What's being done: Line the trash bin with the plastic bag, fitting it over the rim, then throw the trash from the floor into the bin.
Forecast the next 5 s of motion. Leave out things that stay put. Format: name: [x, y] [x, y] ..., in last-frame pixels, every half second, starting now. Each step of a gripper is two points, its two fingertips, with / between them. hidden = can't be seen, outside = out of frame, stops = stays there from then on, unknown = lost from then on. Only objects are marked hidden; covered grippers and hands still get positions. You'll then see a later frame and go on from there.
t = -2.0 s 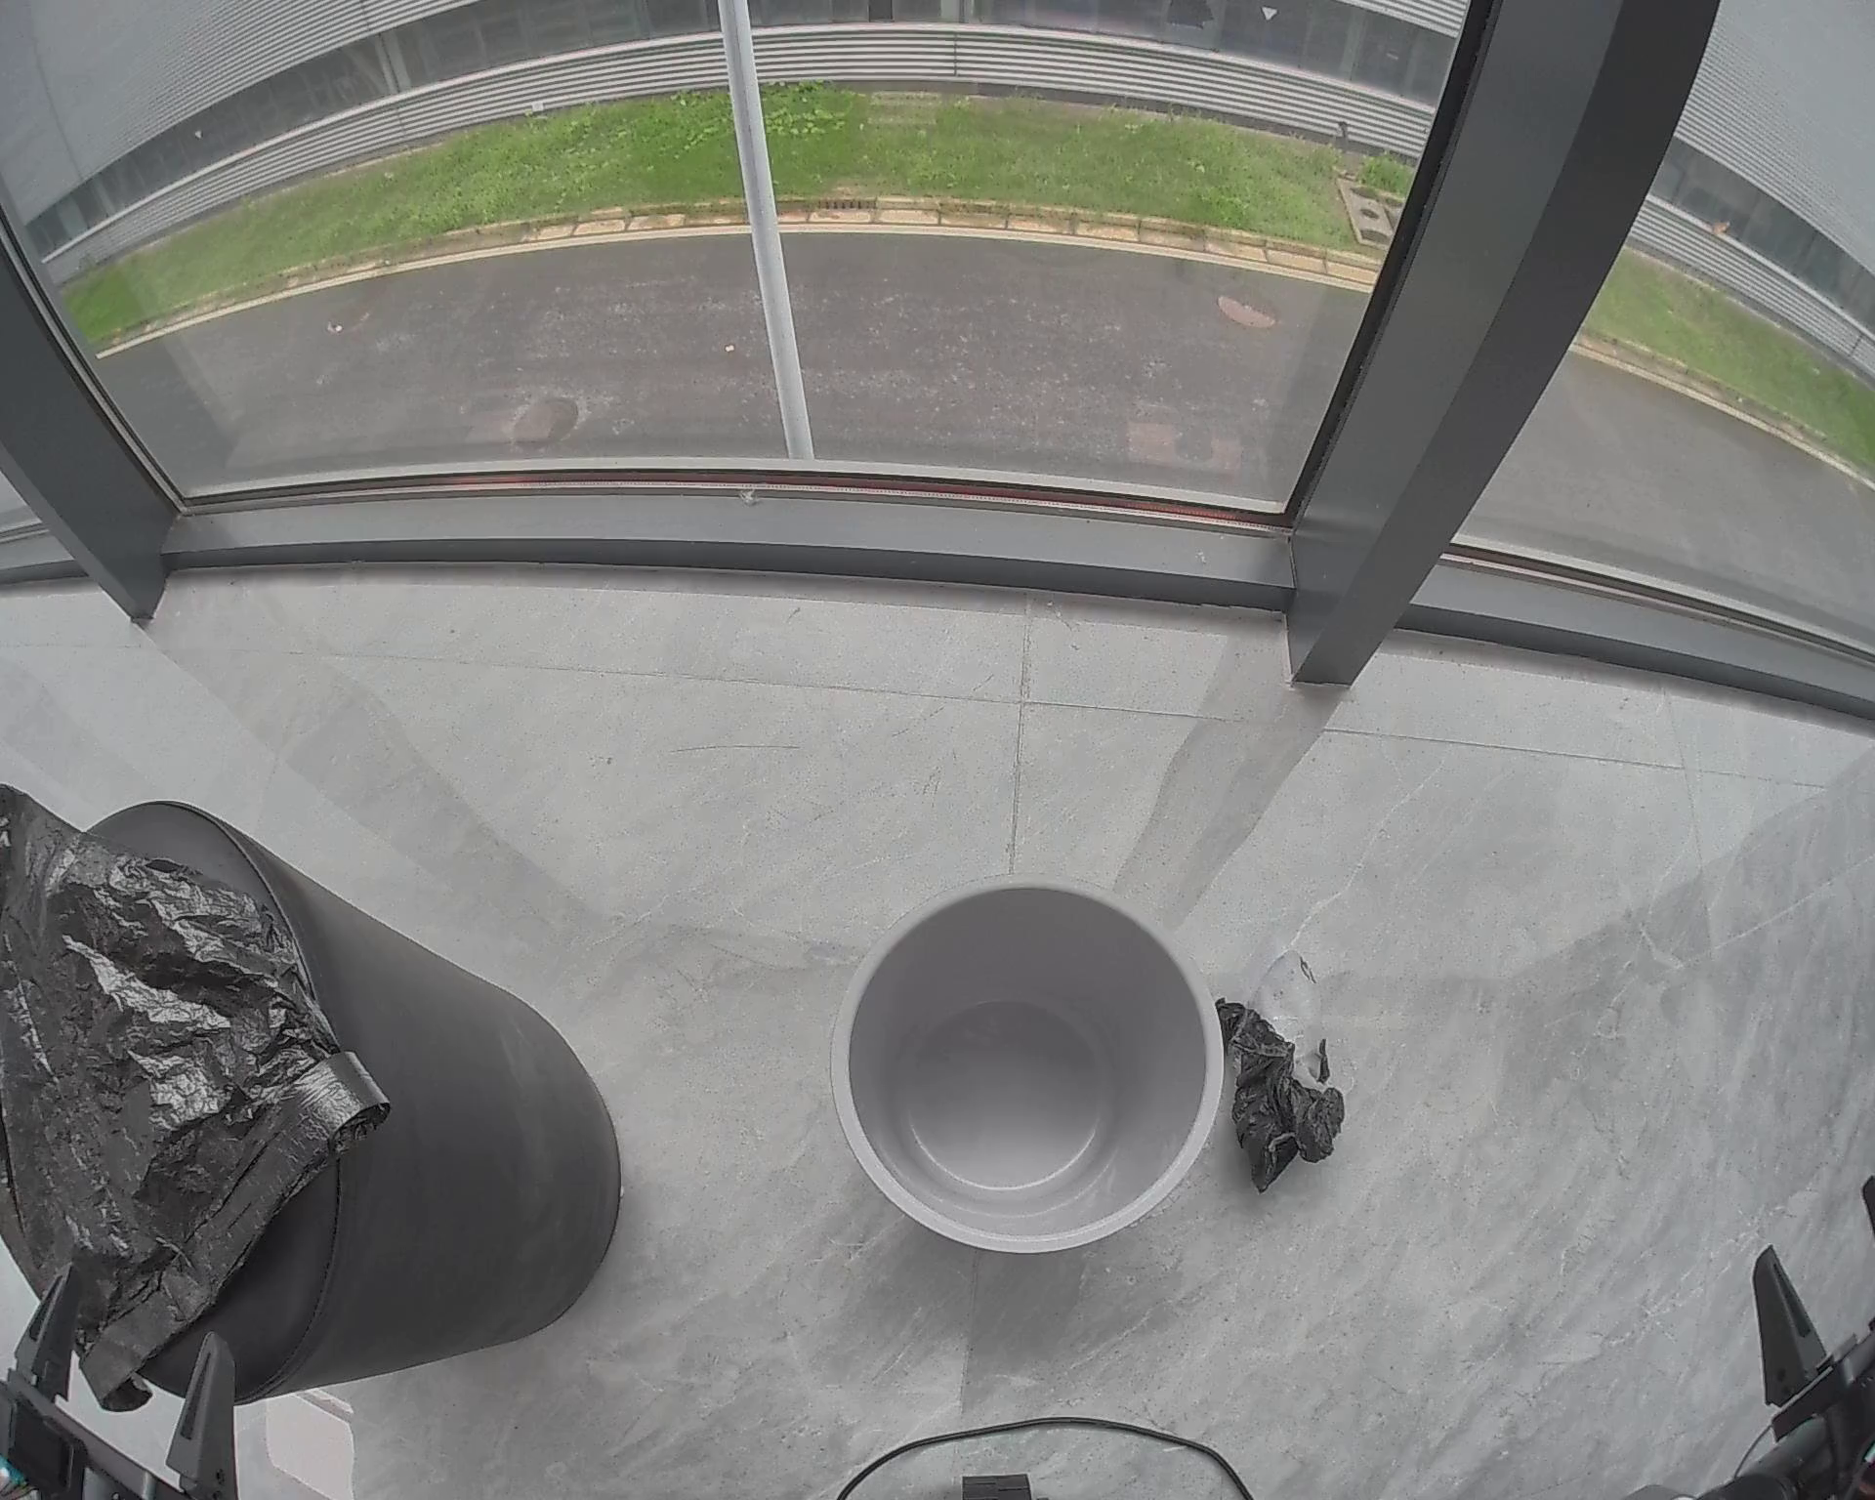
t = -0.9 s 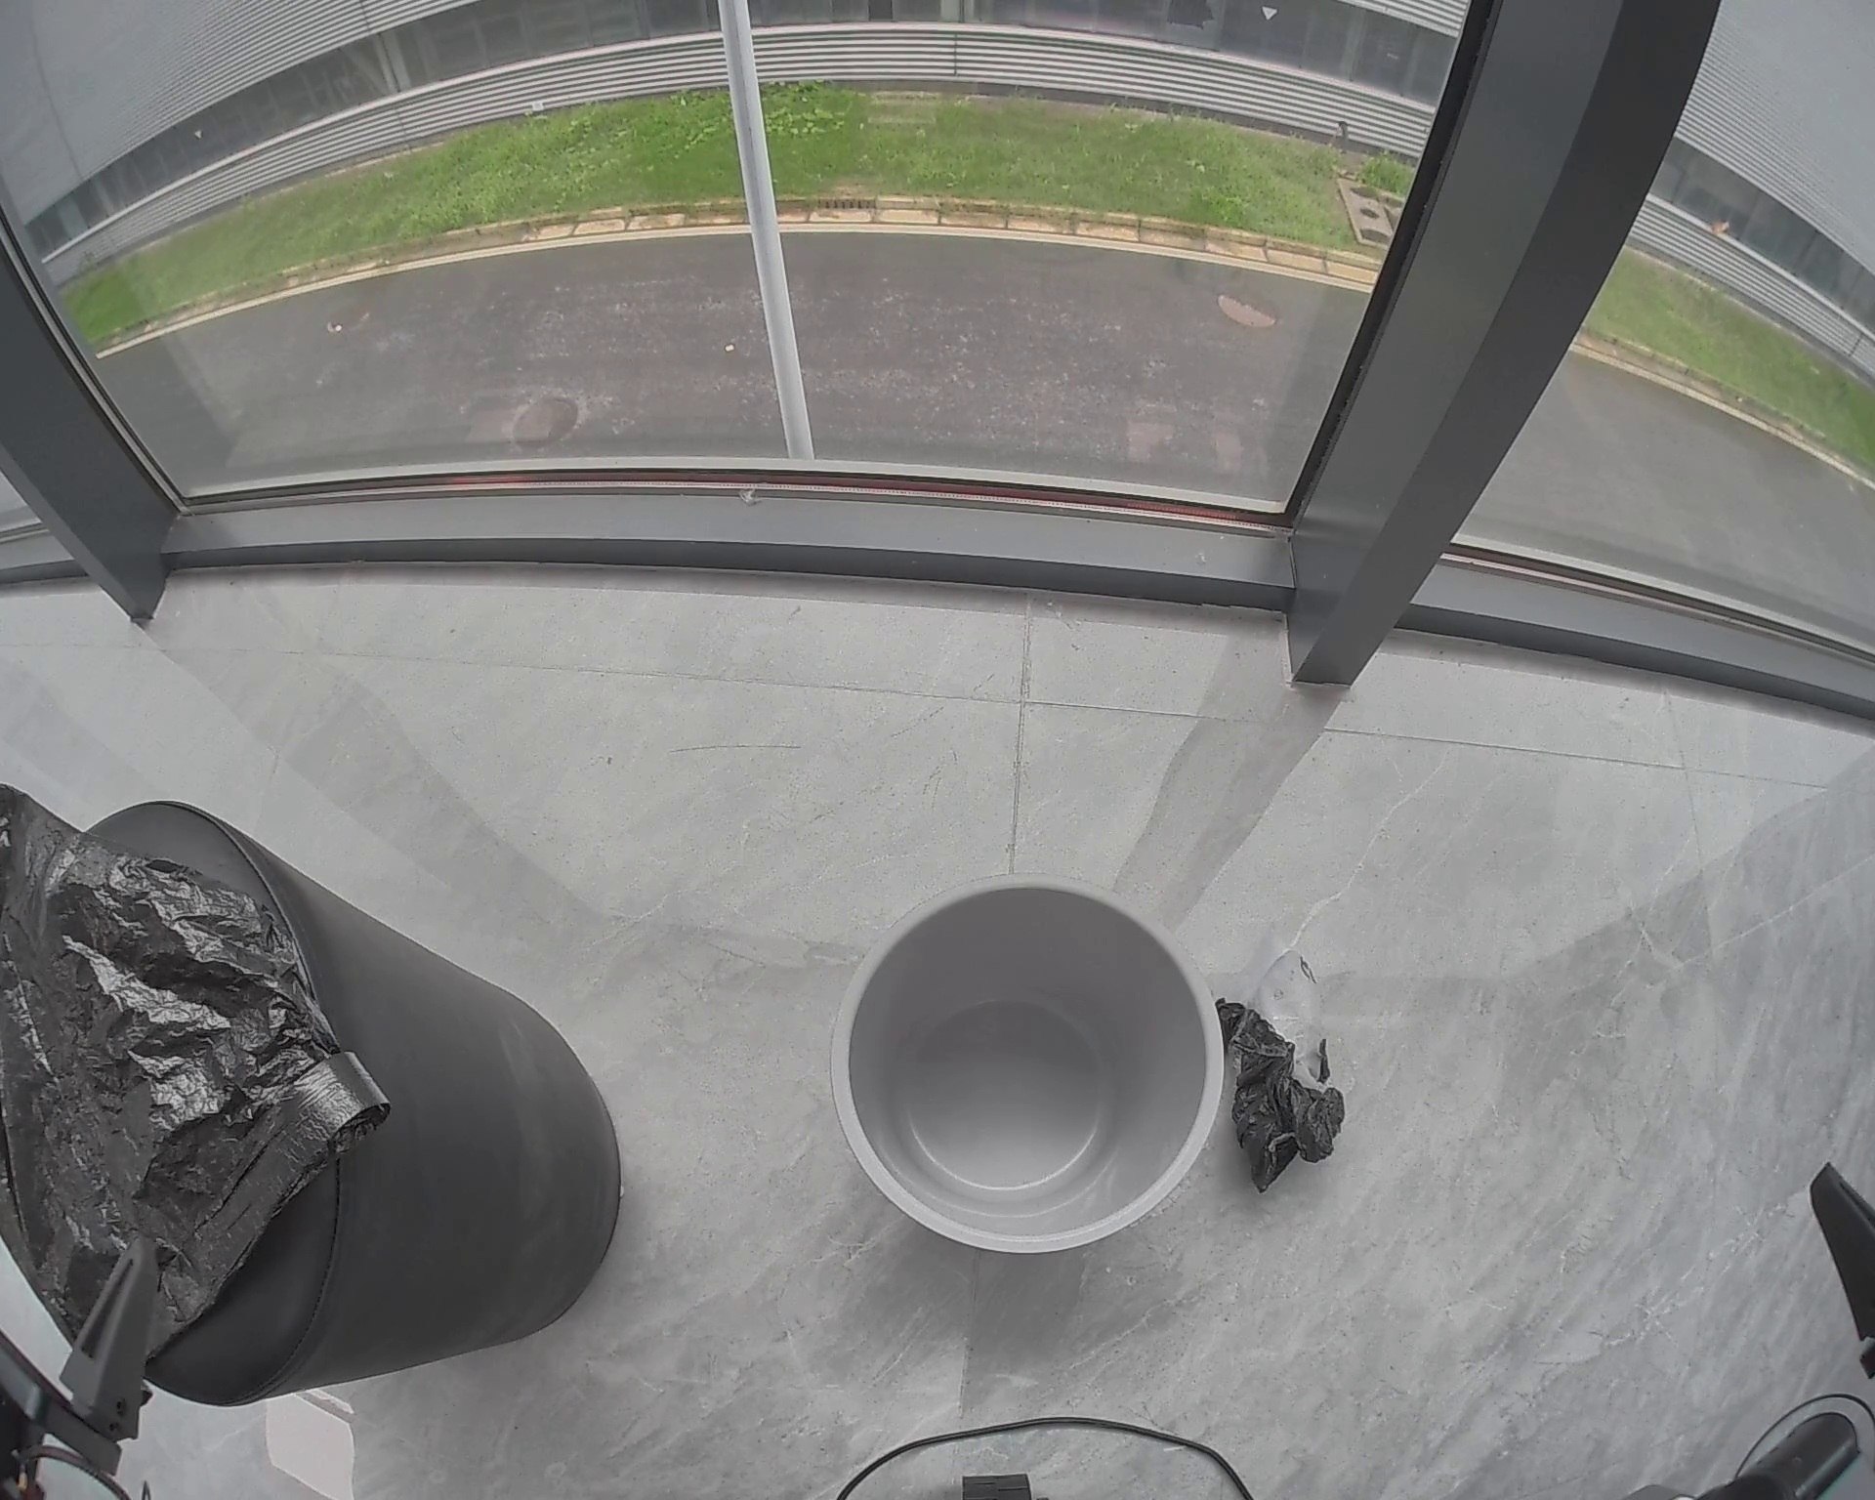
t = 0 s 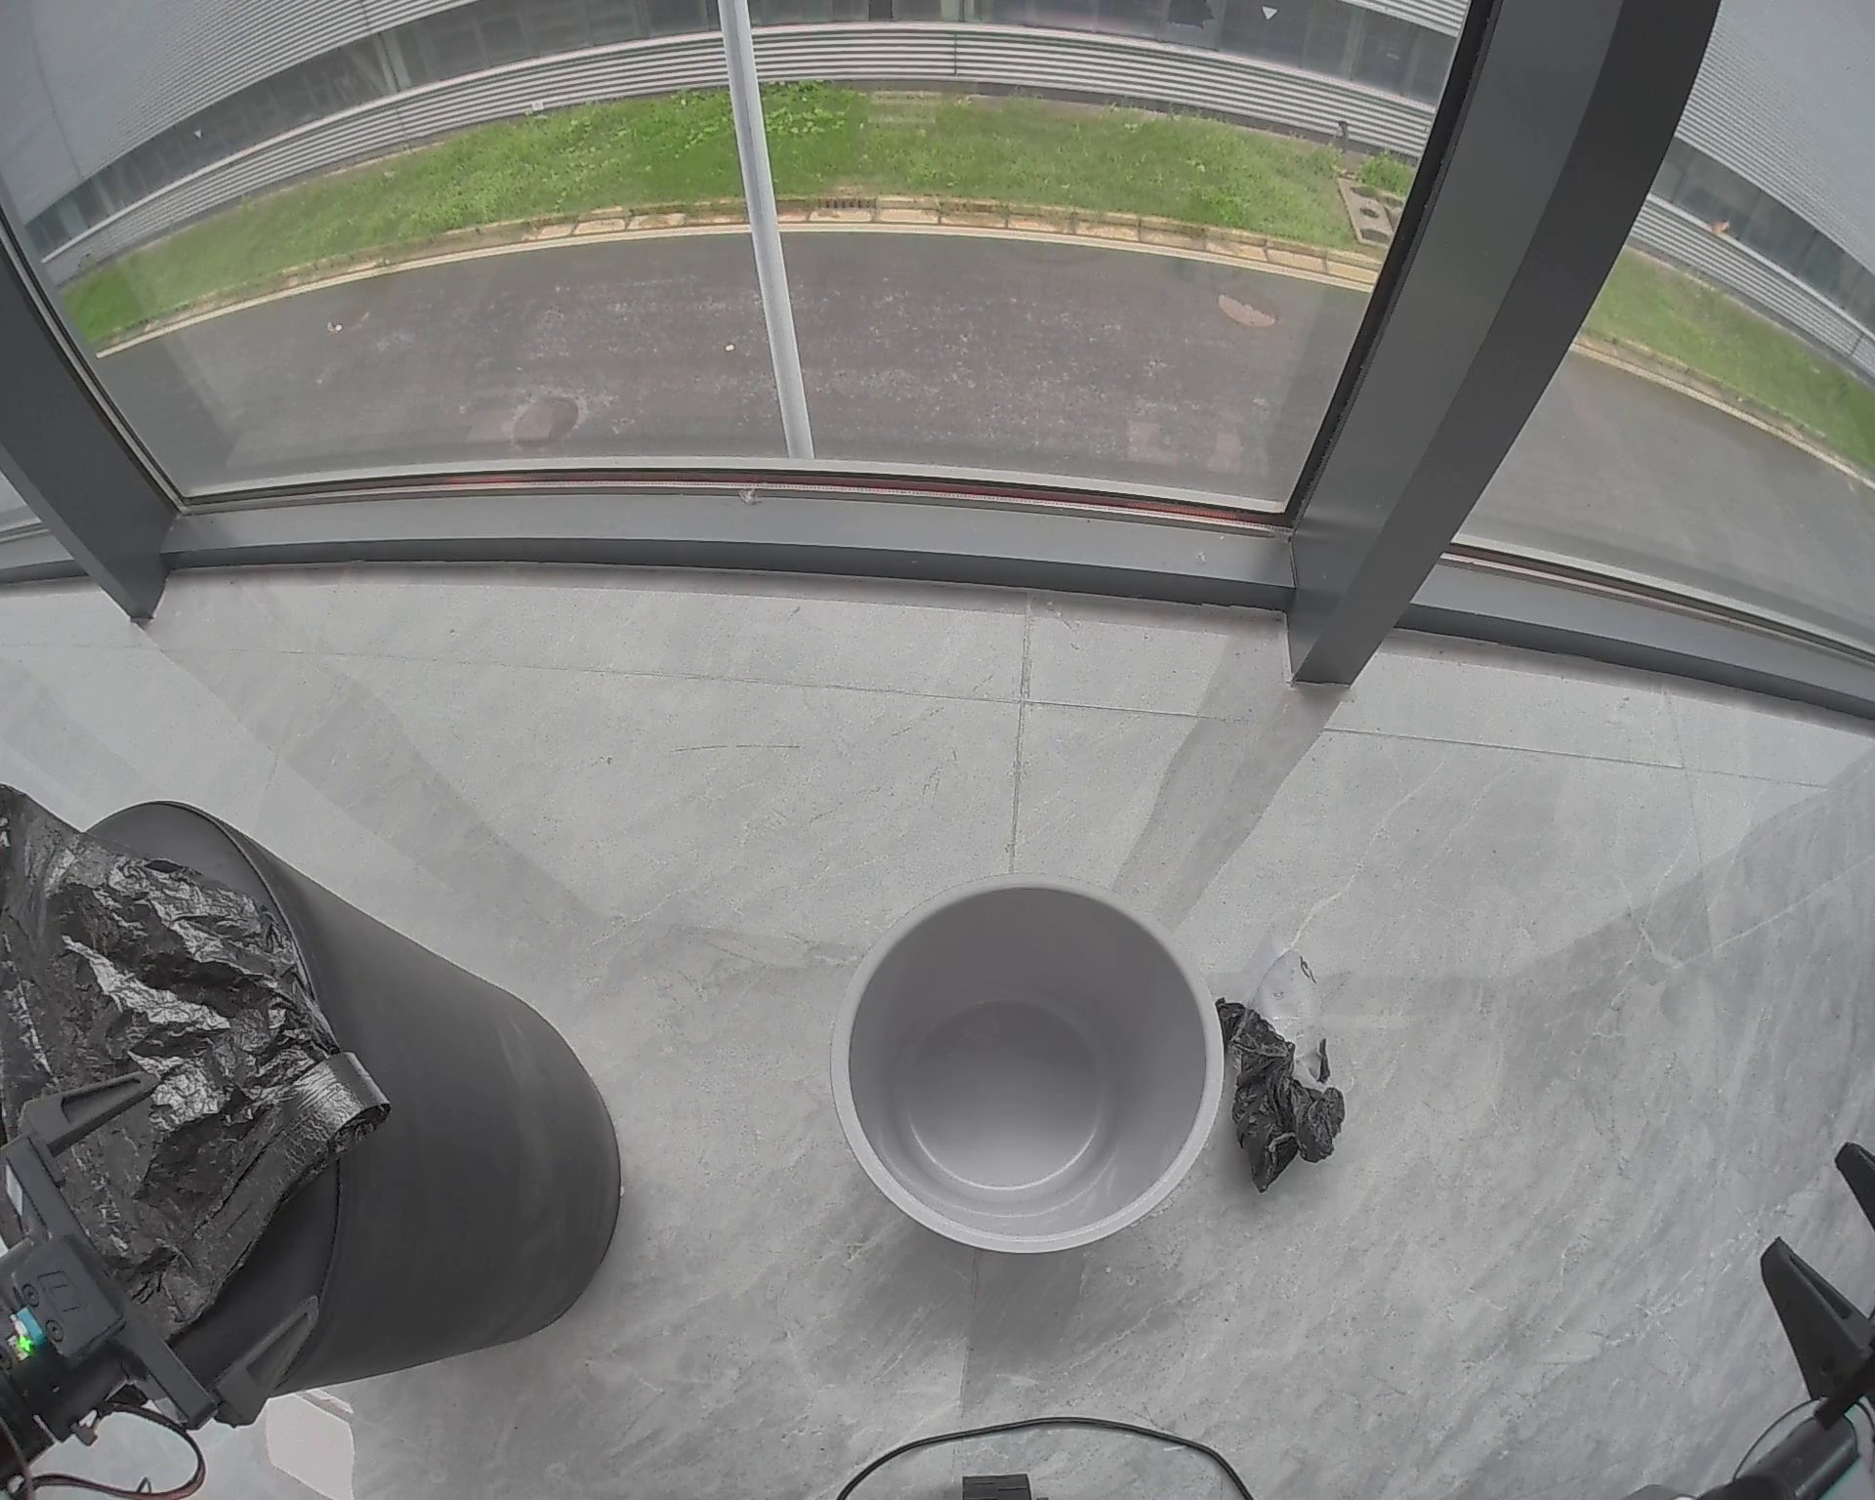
black plastic bin bag: [161, 1069] [161, 1069] [161, 1069] [161, 1069] [146, 1072] [141, 1058] [211, 914] [360, 882] [595, 760] [773, 653] [730, 605]
robot's left gripper: [162, 1090]/[310, 1298] [200, 991]/[339, 1187] [213, 950]/[348, 1132] [237, 929]/[368, 1102] [283, 1000]/[288, 1007] [225, 776]/[231, 778] [243, 480]/[246, 473] [425, 524]/[427, 515] [707, 351]/[711, 339] [844, 346]/[849, 332] [794, 261]/[799, 244]
robot's right gripper: [1783, 1242]/[1847, 1154] [1779, 1250]/[1844, 1161] [1779, 1255]/[1844, 1164] [1787, 1256]/[1851, 1163] [1791, 1256]/[1854, 1163] [1786, 1254]/[1863, 1145] [1804, 920]/[1859, 863] [1516, 834]/[1626, 810] [1254, 967]/[1413, 905] [1023, 1044]/[1205, 957] [921, 1159]/[1102, 1050]

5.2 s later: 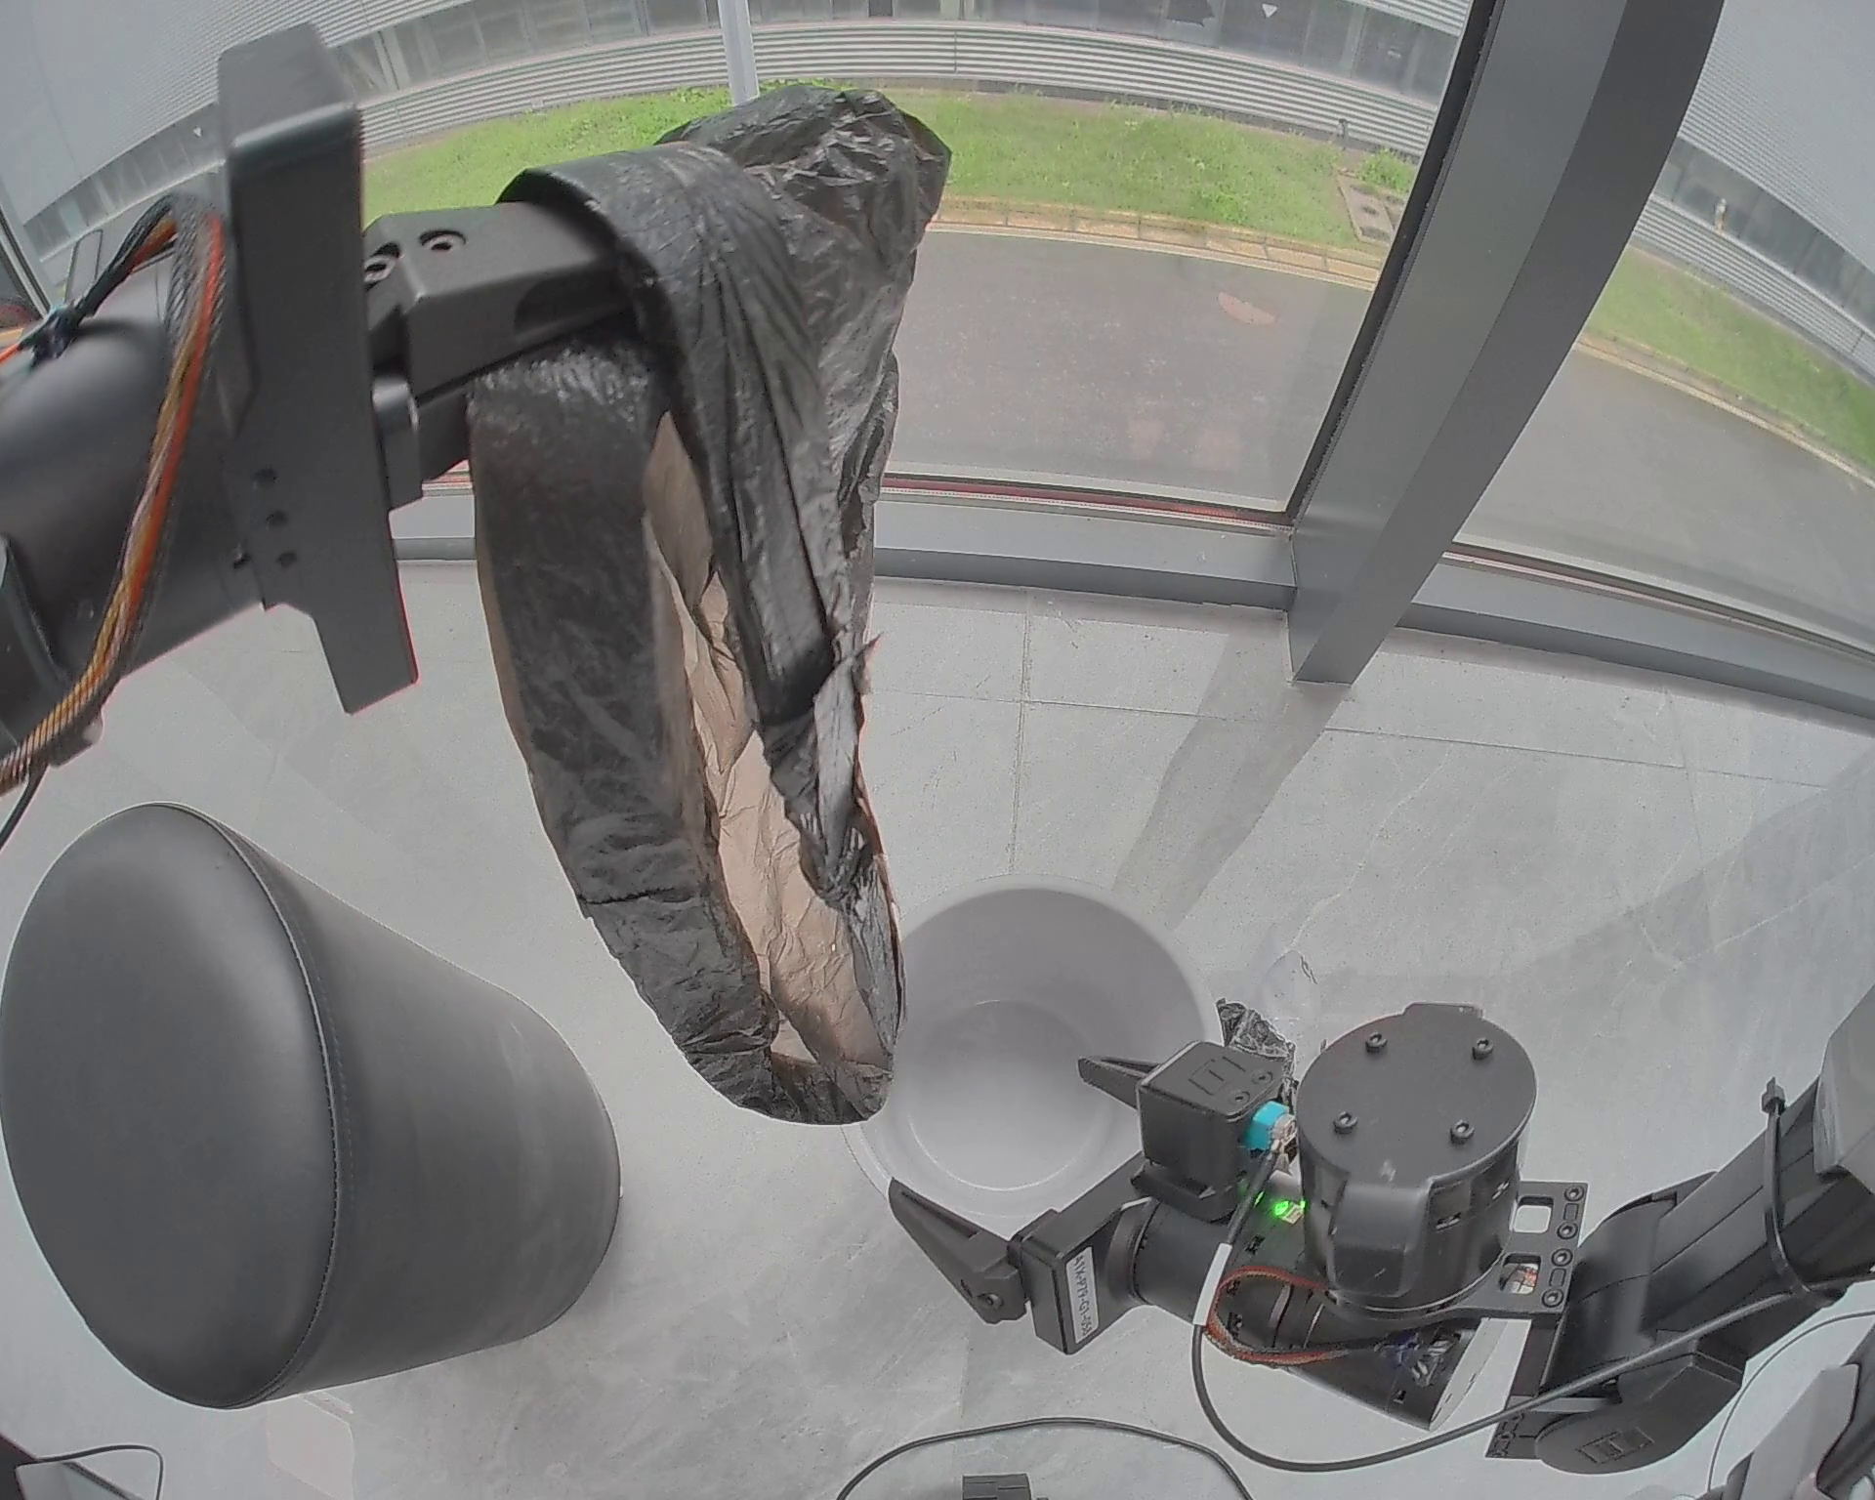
black plastic bin bag: [712, 586] [677, 606] [639, 574] [660, 607] [806, 831] [927, 951] [1034, 1034] [1060, 1131] [1093, 1189] [1137, 1186] [1178, 1216]
robot's left gripper: [786, 256]/[790, 239] [752, 268]/[756, 250] [710, 251]/[713, 234] [709, 269]/[713, 251] [775, 582]/[778, 570] [878, 934]/[880, 930] [938, 1153]/[942, 1150] [984, 1235]/[987, 1230] [1024, 1329]/[1027, 1324] [1086, 1347]/[1089, 1344] [1126, 1423]/[1131, 1419]
robot's right gripper: [902, 1188]/[1083, 1072] [825, 1081]/[1023, 987] [834, 1036]/[959, 984] [900, 1035]/[909, 1031] [1143, 1145]/[1150, 1139] [1269, 1114]/[1274, 1109] [1279, 1000]/[1283, 998] [1262, 1063]/[1266, 1062] [1336, 1158]/[1341, 1157] [1351, 1095]/[1356, 1095] [1385, 1119]/[1391, 1120]

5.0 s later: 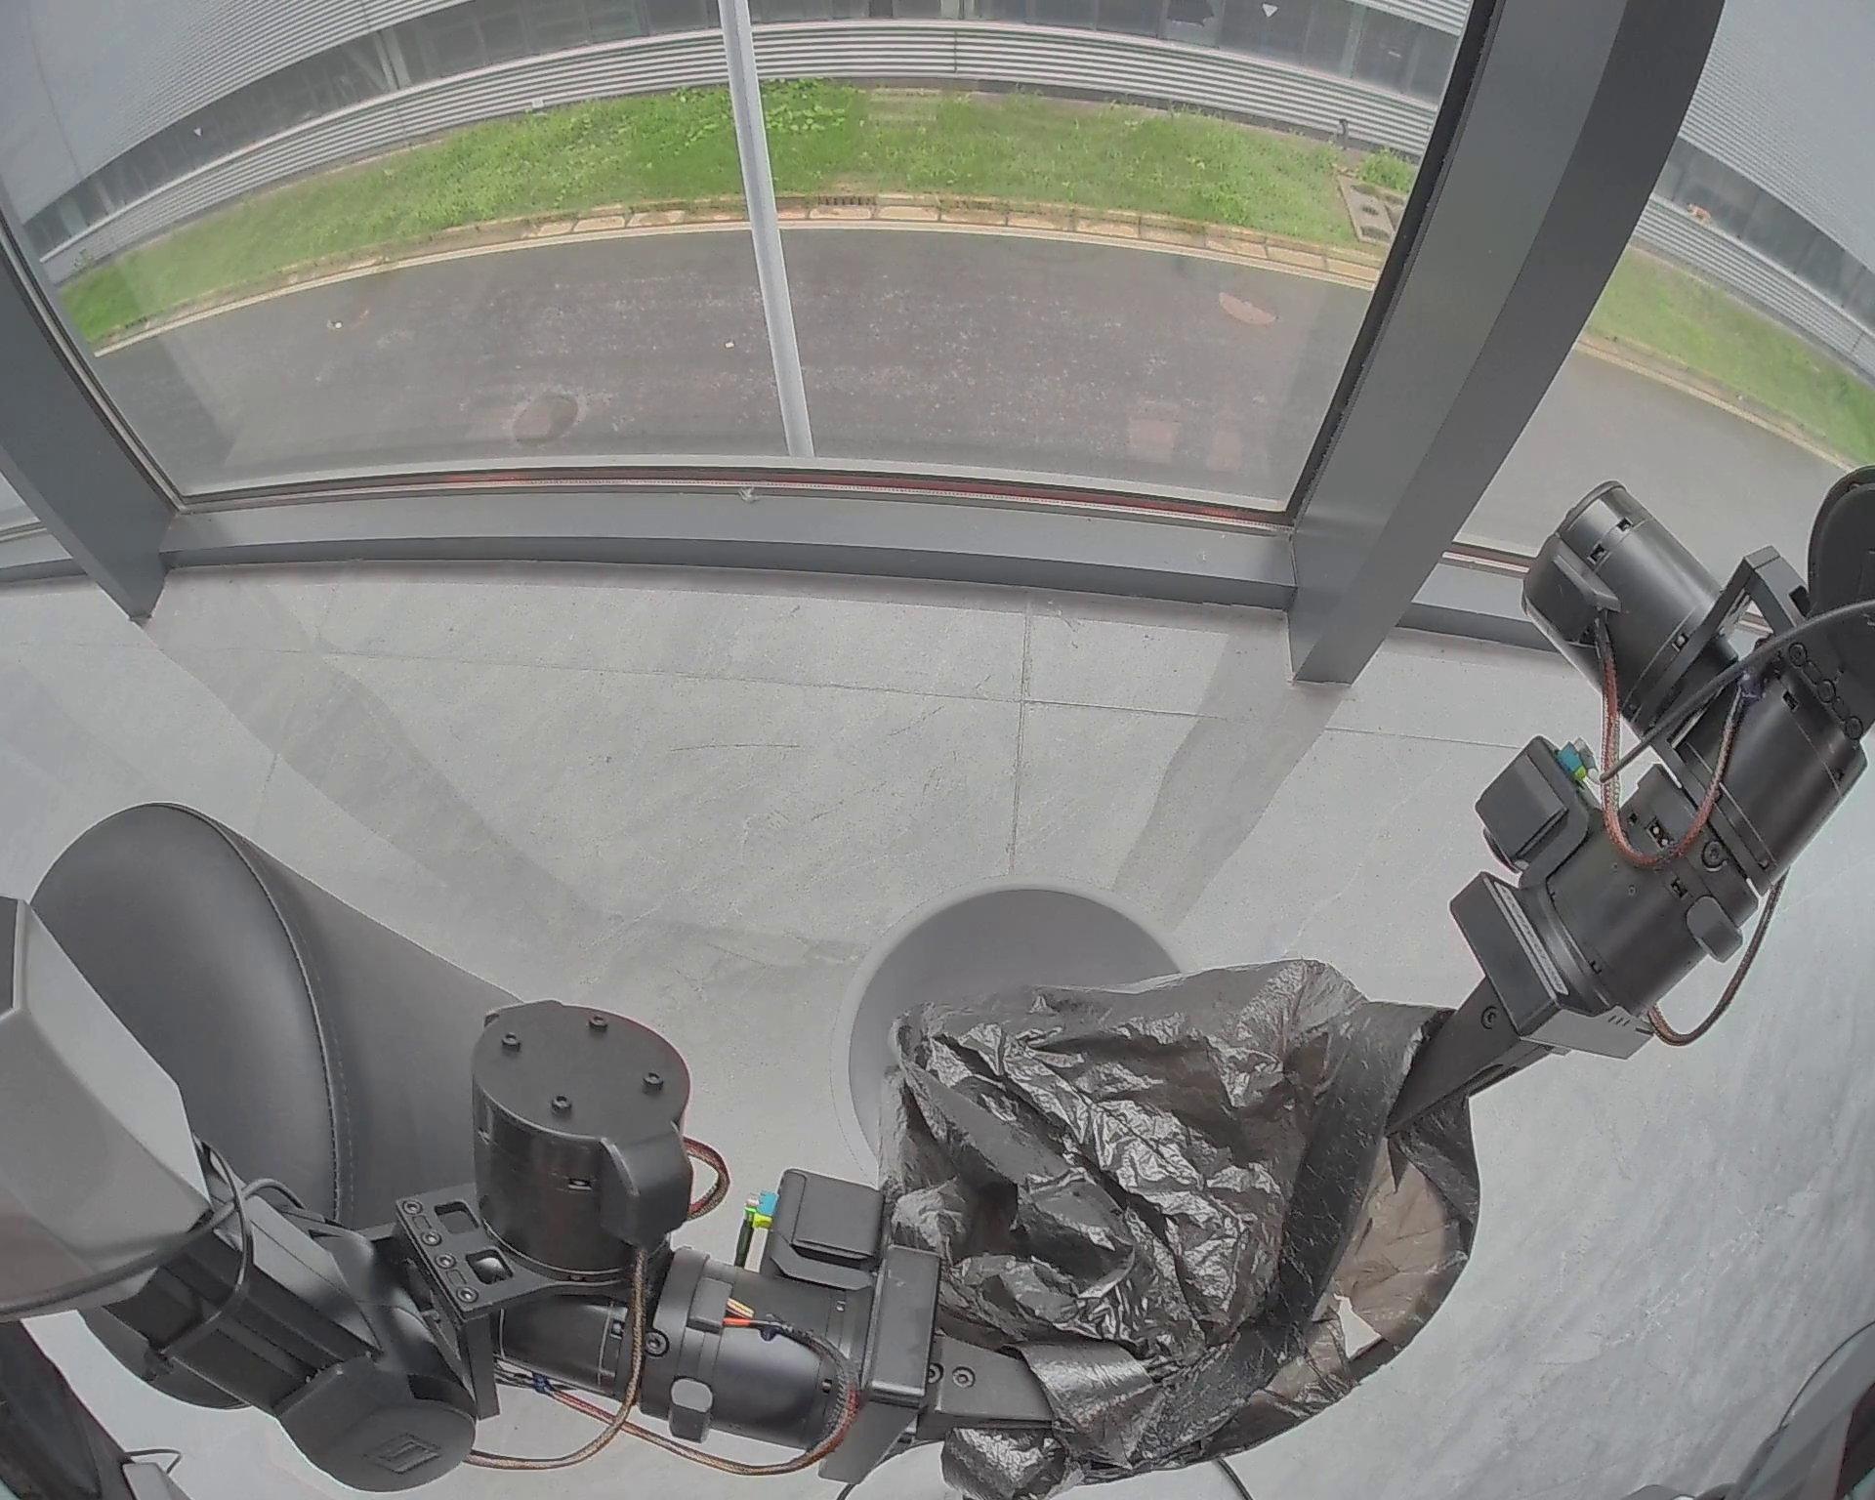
black plastic bin bag: [1178, 1216] [1202, 1199] [1162, 1164] [1106, 1125] [1060, 1093] [1030, 1073] [1000, 1052] [976, 1055] [963, 1091] [968, 1103] [976, 1110]
robot's left gripper: [1126, 1423]/[1131, 1419] [1184, 1405]/[1188, 1402] [1184, 1372]/[1187, 1369] [1093, 1263]/[1095, 1259] [886, 1030]/[886, 1026] [841, 991]/[842, 990] [750, 892]/[752, 892] [787, 920]/[792, 921] [787, 1000]/[792, 1001] [795, 1011]/[800, 1011] [804, 1021]/[808, 1021]
robot's right gripper: [1385, 1119]/[1391, 1120] [1419, 1102]/[1425, 1102] [1349, 1068]/[1355, 1069] [1248, 1046]/[1255, 1047] [1216, 1044]/[1222, 1045] [1196, 1052]/[1203, 1053] [1193, 1057]/[1200, 1058] [1180, 1039]/[1186, 1040] [1093, 1053]/[1099, 1053] [1127, 1059]/[1132, 1058] [1142, 1082]/[1146, 1082]

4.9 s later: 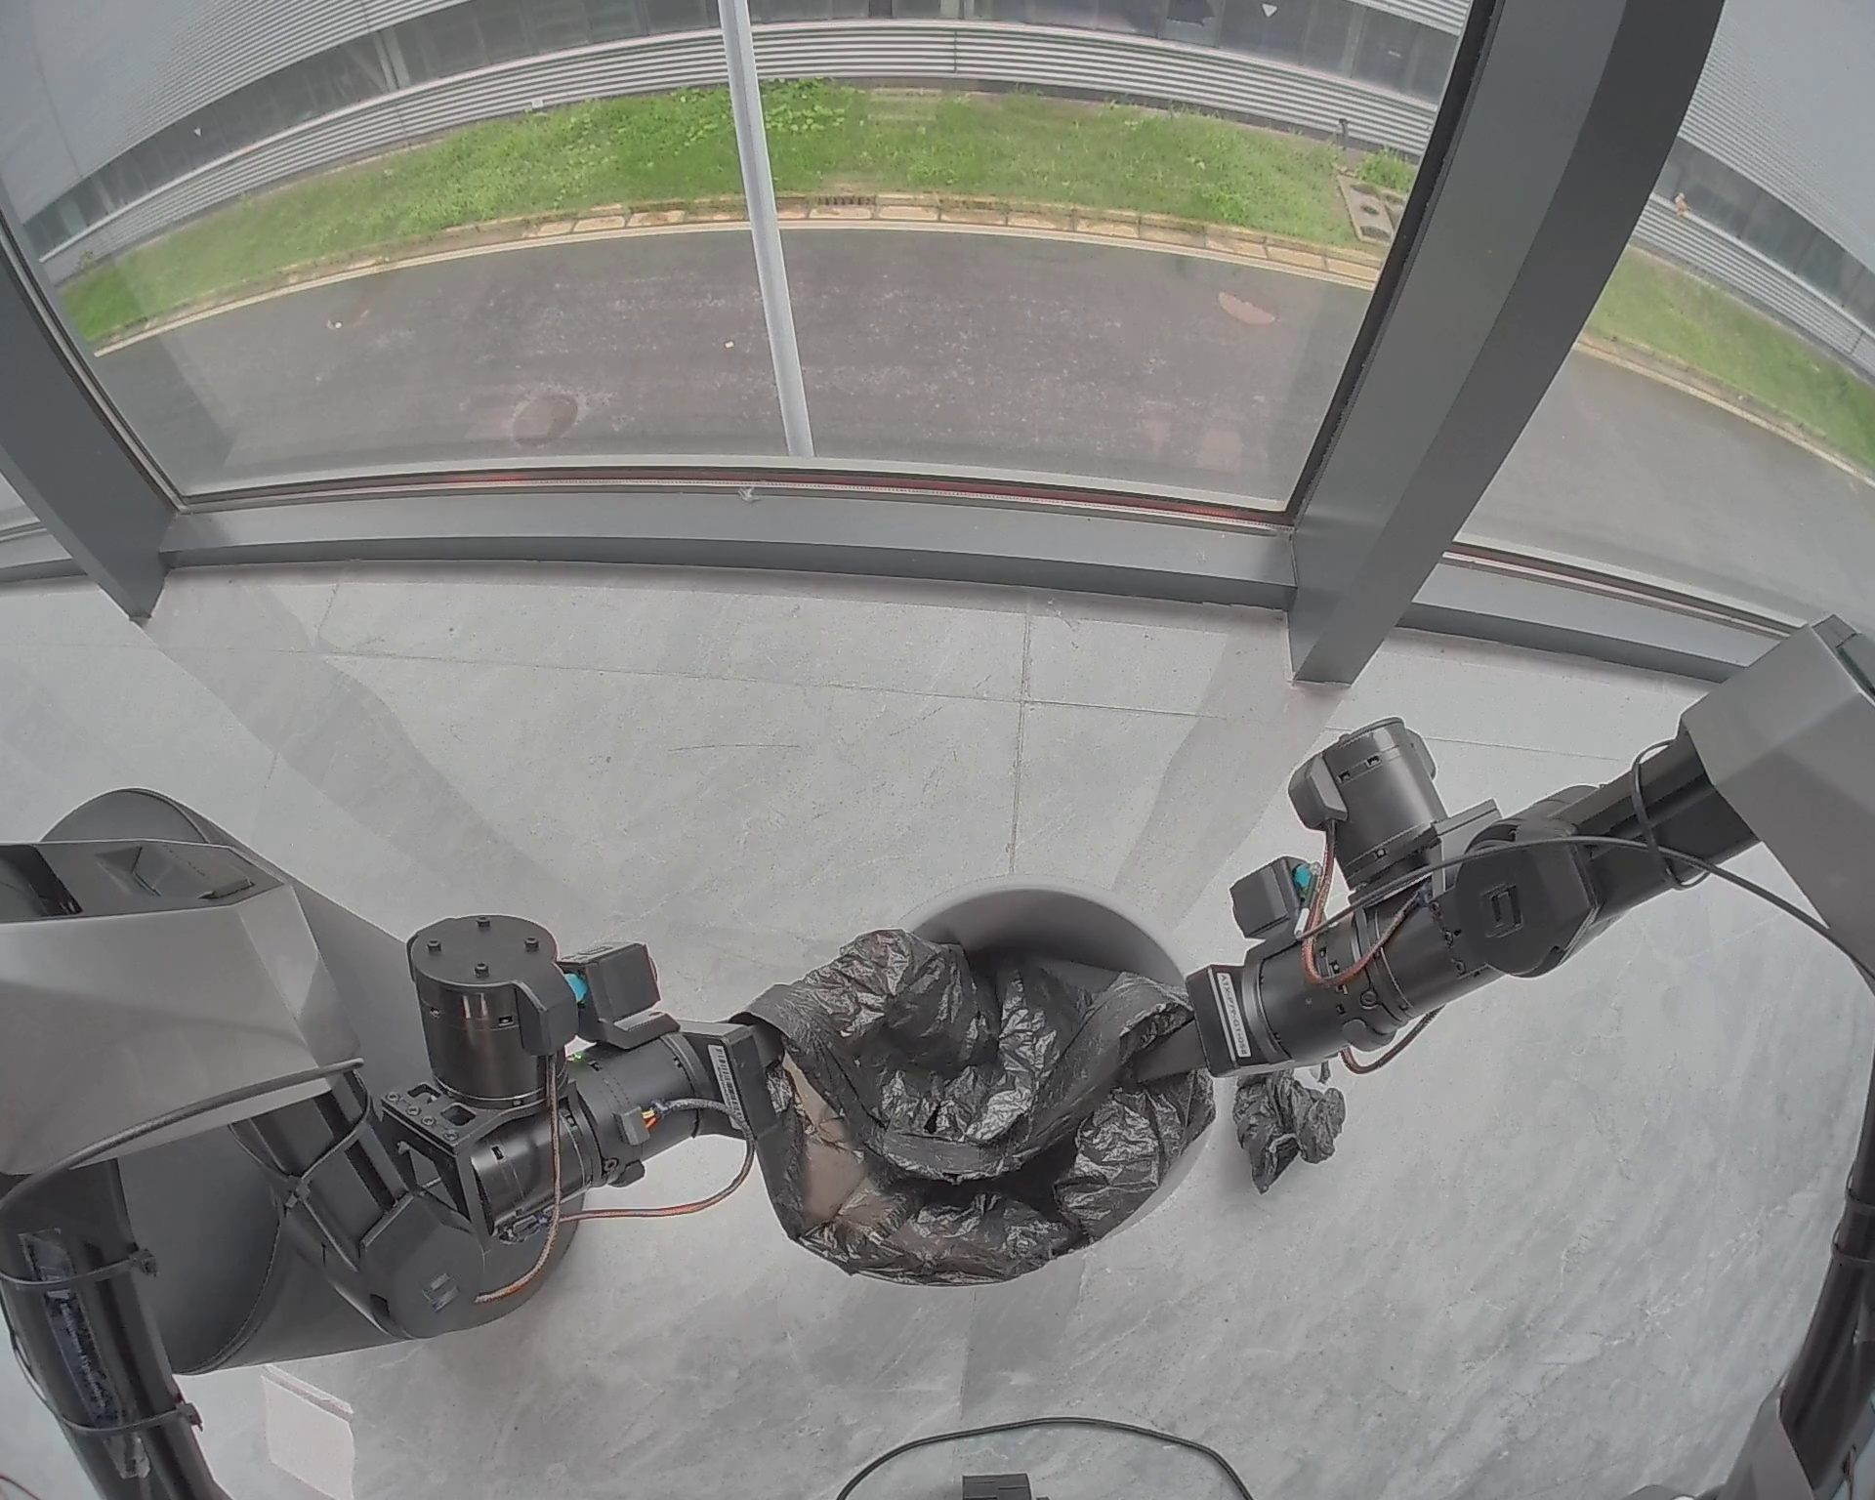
black plastic bin bag: [976, 1107] [979, 1119] [1019, 1131] [1039, 1116] [1041, 1110] [1038, 1106] [1035, 1102] [1033, 1098] [1022, 1095] [1023, 1090] [1044, 1087]
robot's left gripper: [803, 1019]/[807, 1020] [812, 1041]/[816, 1042] [849, 1053]/[854, 1053] [877, 1022]/[882, 1022] [888, 1015]/[893, 1016] [879, 1015]/[884, 1015] [885, 996]/[890, 996] stops
robot's right gripper: [1142, 1072]/[1147, 1071] [1157, 1119]/[1162, 1118] [1214, 1128]/[1218, 1127] [1239, 1104]/[1244, 1104] [1233, 1066]/[1238, 1065] [1229, 1077]/[1234, 1077] [1227, 1067]/[1231, 1067] [1225, 1064]/[1230, 1064] [1230, 1057]/[1234, 1056] [1174, 1026]/[1280, 1023] [1096, 981]/[1217, 964]

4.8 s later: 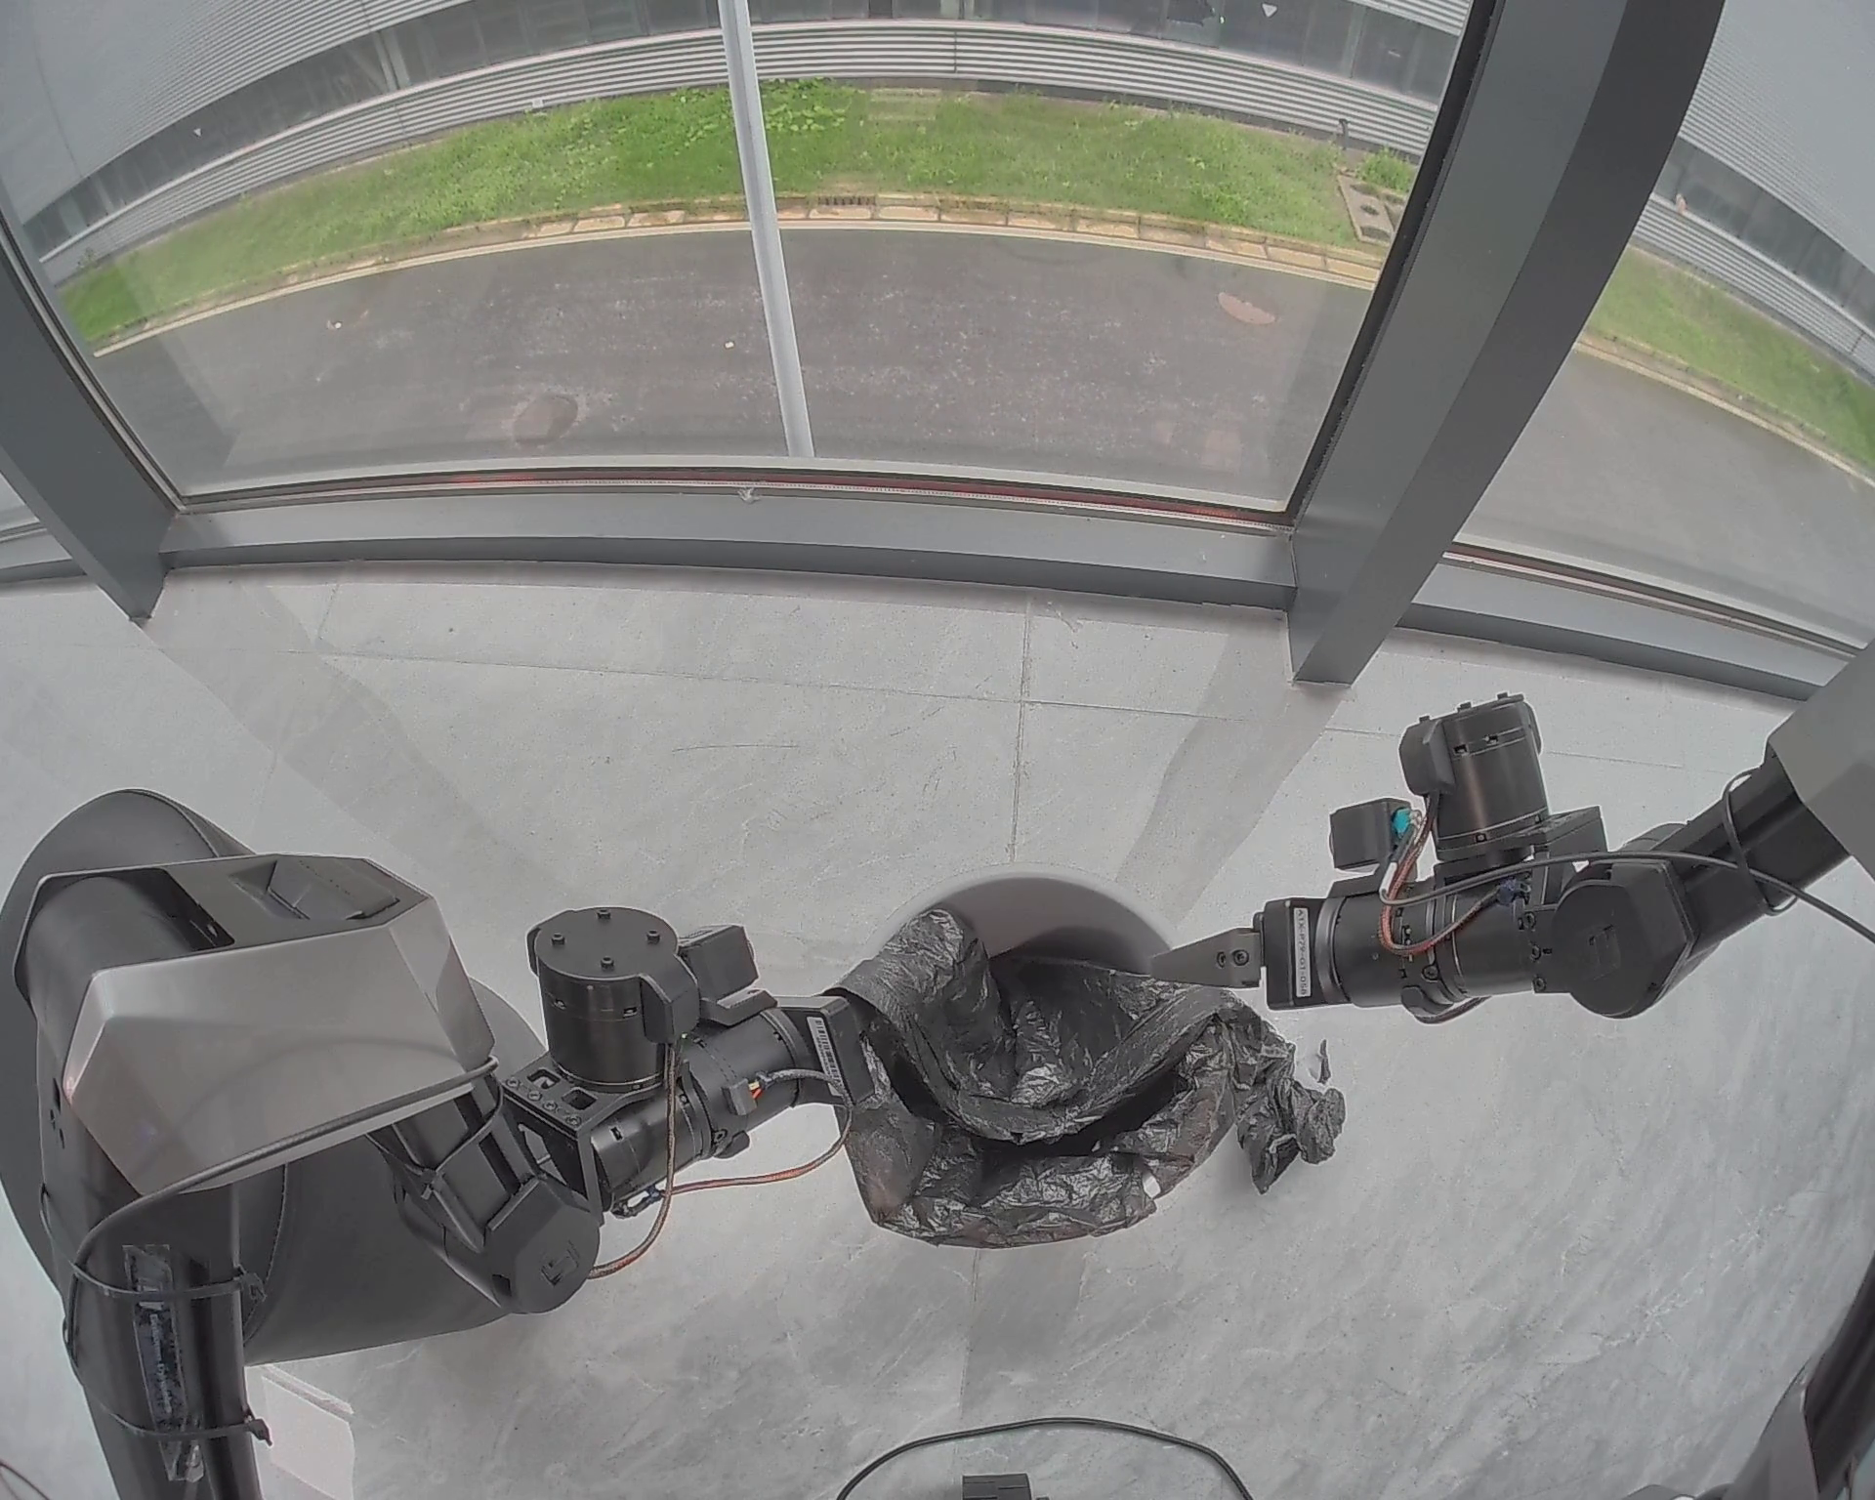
black plastic bin bag: [1046, 1087] [1041, 1087] [1040, 1087] [1040, 1087] [1040, 1087] [1039, 1086] [1033, 1075] [1029, 1046] [1028, 1033] [1033, 1019] [1039, 1011]
robot's left gripper: [886, 992]/[891, 992] [890, 990]/[895, 990] [890, 989]/[895, 989] [890, 988]/[895, 988] [890, 989]/[894, 989] [890, 987]/[895, 987] [889, 976]/[893, 976] [873, 972]/[877, 972] [850, 954]/[855, 954] stops
robot's right gripper: [1159, 970]/[1270, 966] [1032, 1011]/[1171, 961] [974, 1103]/[1102, 1024] [979, 1172]/[1104, 1086] [956, 1161]/[1077, 1079] [1033, 1123]/[1038, 1120] [1099, 998]/[1105, 995] [1132, 881]/[1137, 879] [1138, 846]/[1144, 843] [1168, 803]/[1173, 800] [1159, 773]/[1164, 770]

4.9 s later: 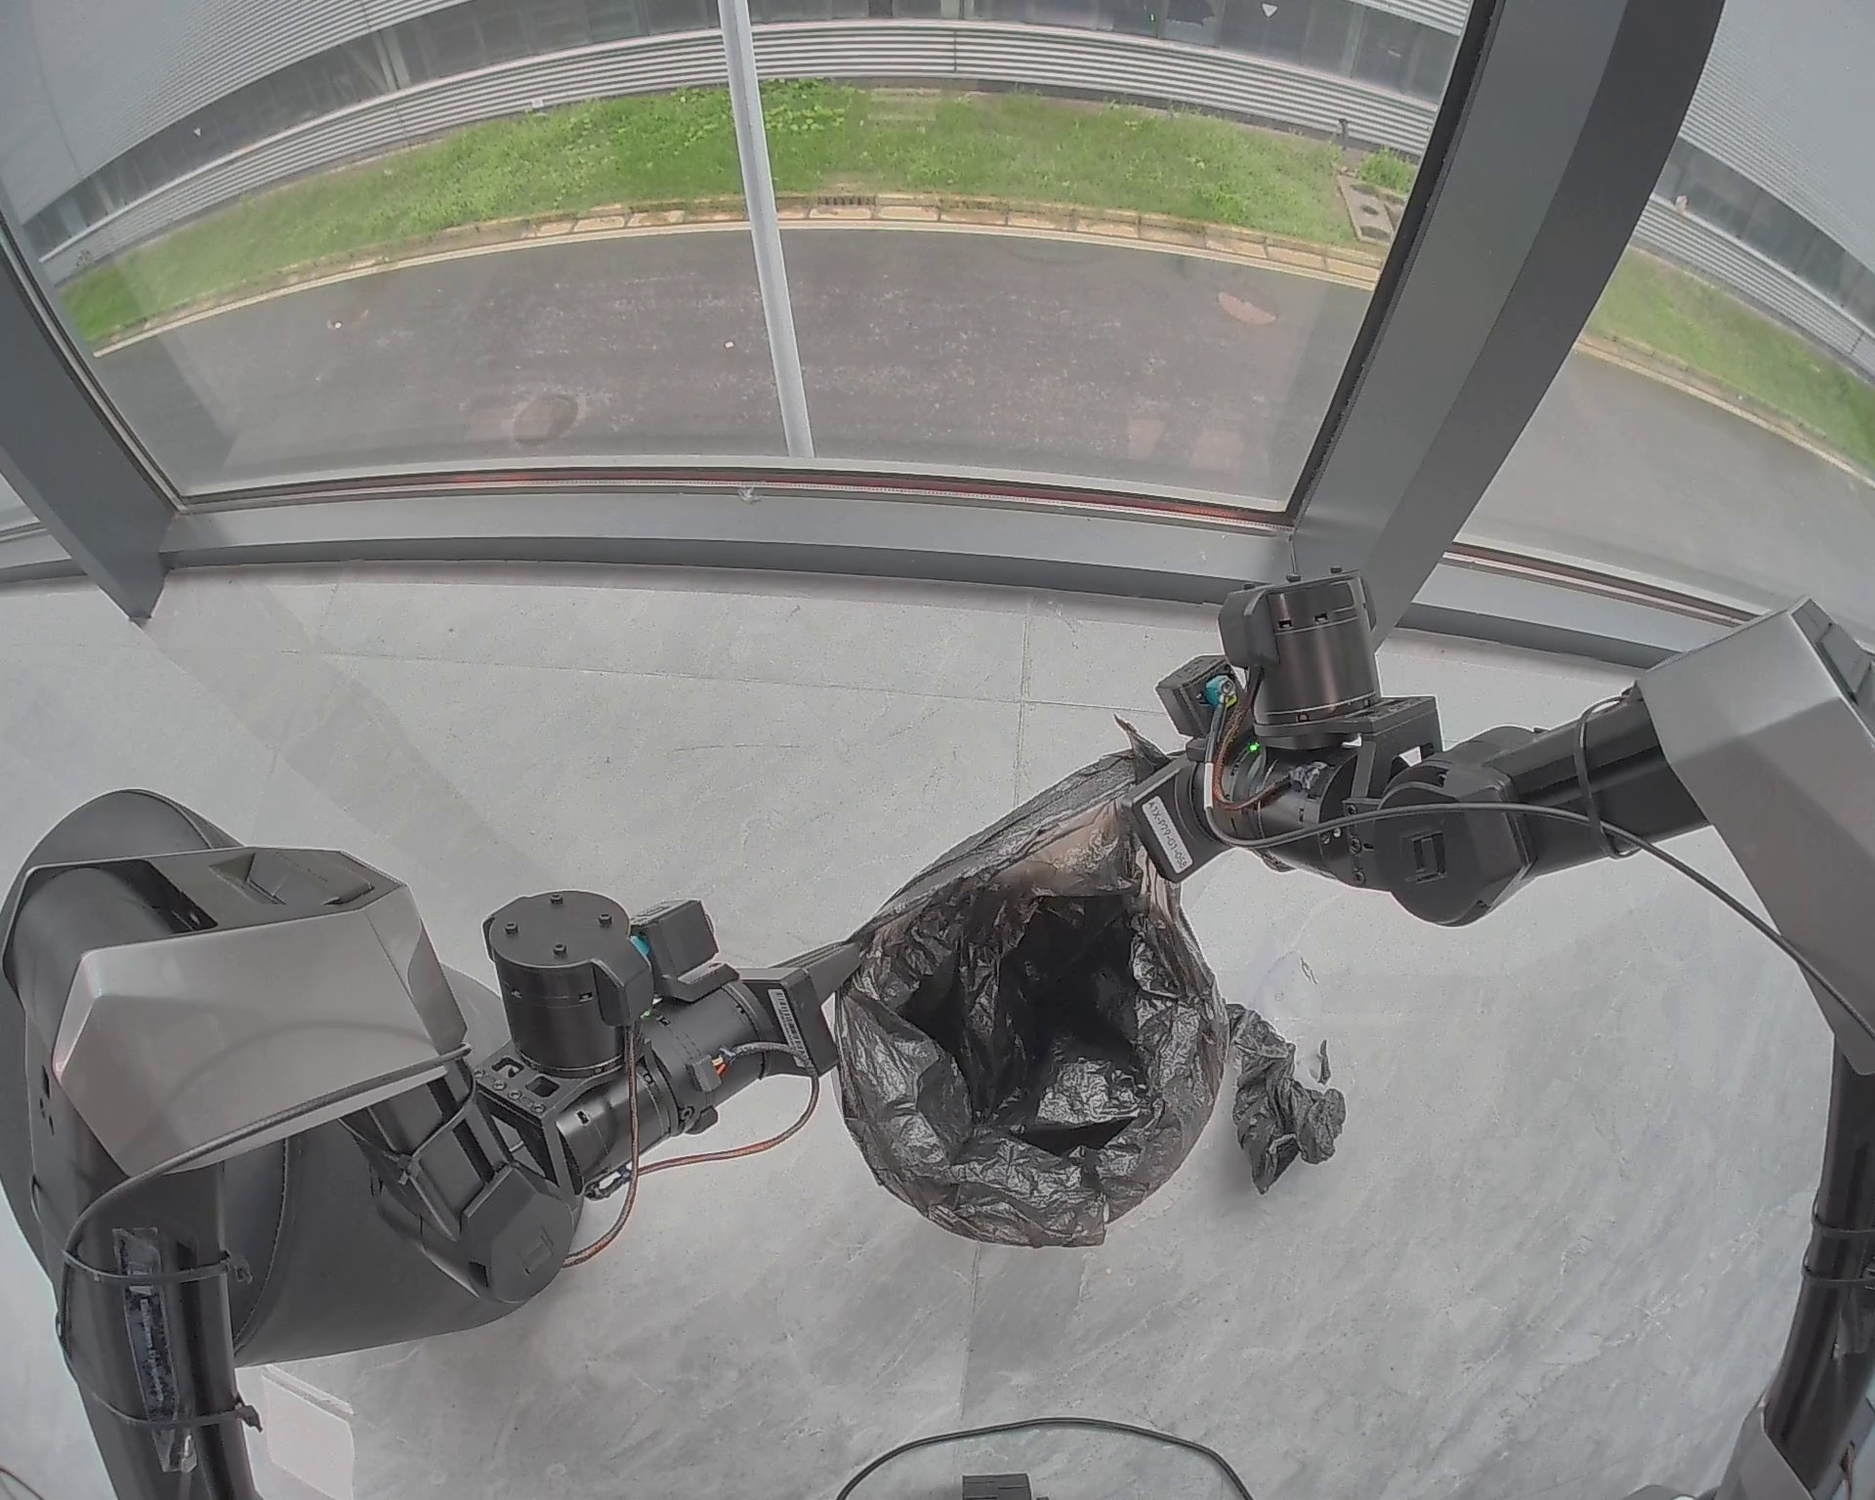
black plastic bin bag: [1037, 1011] [1046, 1011] [1043, 1014] [1043, 1014] [1037, 1010] [1027, 1000] [1014, 987] stops
robot's left gripper: [852, 957]/[856, 957] [806, 912]/[811, 911] [821, 906]/[825, 905] [945, 1002]/[949, 1002] [967, 1009]/[972, 1008] [881, 930]/[885, 929] [877, 923]/[881, 922] [872, 912]/[876, 911] [854, 908]/[858, 907] stops
robot's right gripper: [1161, 774]/[1166, 770] [1154, 772]/[1159, 769] [1143, 786]/[1148, 783] [1140, 782]/[1146, 779] [1137, 780]/[1142, 777] [1129, 785]/[1134, 782] [1122, 775]/[1127, 773] [1108, 781]/[1113, 778] [1075, 789]/[1137, 758] [1005, 775]/[1137, 715] [924, 803]/[1063, 731]

